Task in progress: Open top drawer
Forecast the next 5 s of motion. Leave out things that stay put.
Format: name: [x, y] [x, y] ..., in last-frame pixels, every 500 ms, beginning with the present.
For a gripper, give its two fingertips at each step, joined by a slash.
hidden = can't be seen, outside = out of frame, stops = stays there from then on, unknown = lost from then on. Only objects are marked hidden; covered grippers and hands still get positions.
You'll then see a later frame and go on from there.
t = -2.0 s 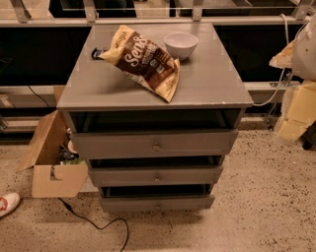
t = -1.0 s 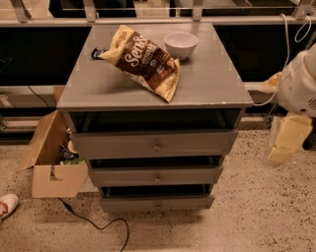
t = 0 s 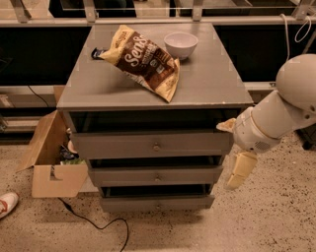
robot gripper with yellow fingers: [217, 127]/[229, 188] [201, 128]/[214, 186] [193, 125]/[204, 181] [189, 122]/[197, 173] [185, 122]/[192, 170] [182, 124]/[188, 169] [180, 127]/[185, 168] [179, 130]/[183, 160] [179, 132]/[181, 151] stops

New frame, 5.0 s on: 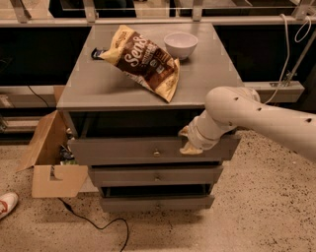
gray top drawer: [155, 137] [155, 137] [155, 137] [155, 139] [155, 141] [156, 147] [156, 152] [156, 152] [156, 152] [156, 159] [156, 164]
robot gripper with yellow fingers: [179, 133]/[181, 151] [178, 133]/[186, 169] [178, 131]/[192, 181] [178, 135]/[188, 174] [178, 138]/[184, 167] [179, 147]/[186, 173] [178, 145]/[197, 198] [182, 152]/[197, 203] [186, 160]/[198, 208] [189, 173]/[195, 200] [192, 183]/[197, 202]

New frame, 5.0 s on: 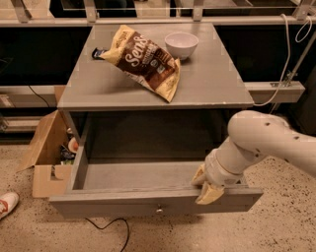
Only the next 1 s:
robot gripper with yellow fingers: [192, 183]/[197, 202] [197, 175]/[204, 203] [210, 151]/[226, 205]

